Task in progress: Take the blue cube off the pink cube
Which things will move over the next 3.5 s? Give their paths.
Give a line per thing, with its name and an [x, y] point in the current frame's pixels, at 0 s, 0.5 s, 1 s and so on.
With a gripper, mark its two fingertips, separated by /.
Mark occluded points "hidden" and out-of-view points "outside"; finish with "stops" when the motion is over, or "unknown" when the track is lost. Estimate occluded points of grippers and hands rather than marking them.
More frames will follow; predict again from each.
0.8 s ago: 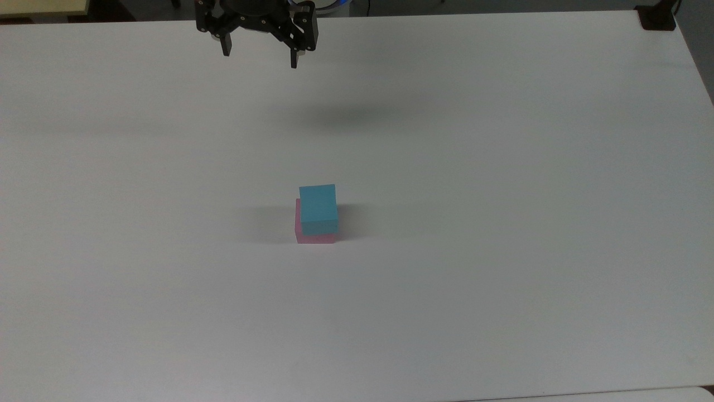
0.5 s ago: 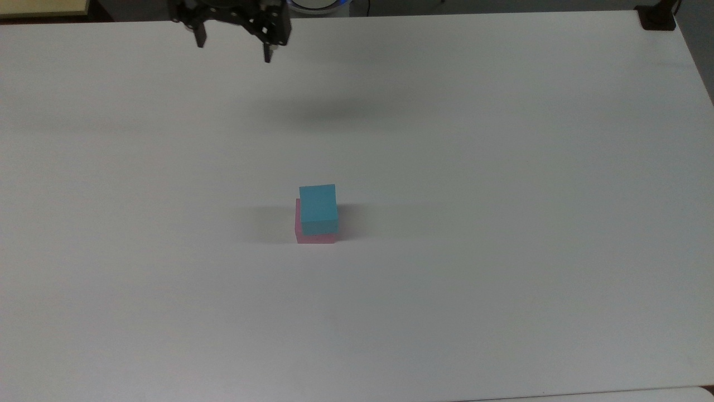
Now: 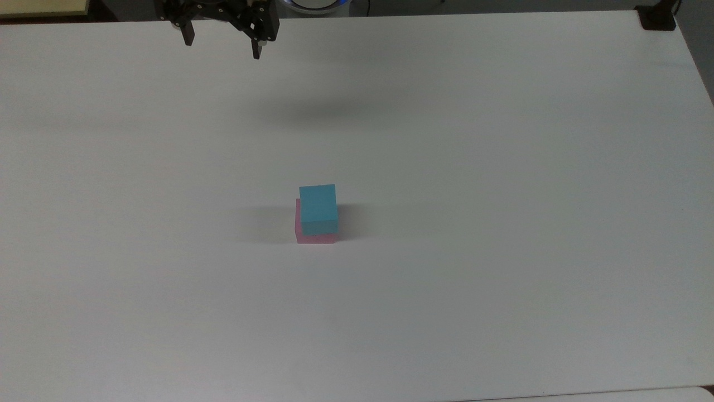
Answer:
blue cube: [319, 210] [319, 210] [319, 210] [318, 211] [323, 207] [351, 195] [386, 195] [407, 200]
gripper: [196, 38]/[257, 52] [210, 58]/[271, 70] [257, 151]/[314, 158] [291, 193]/[344, 200] [294, 199]/[328, 203] [332, 187]/[362, 189] [374, 186]/[403, 188] [388, 188]/[431, 191]

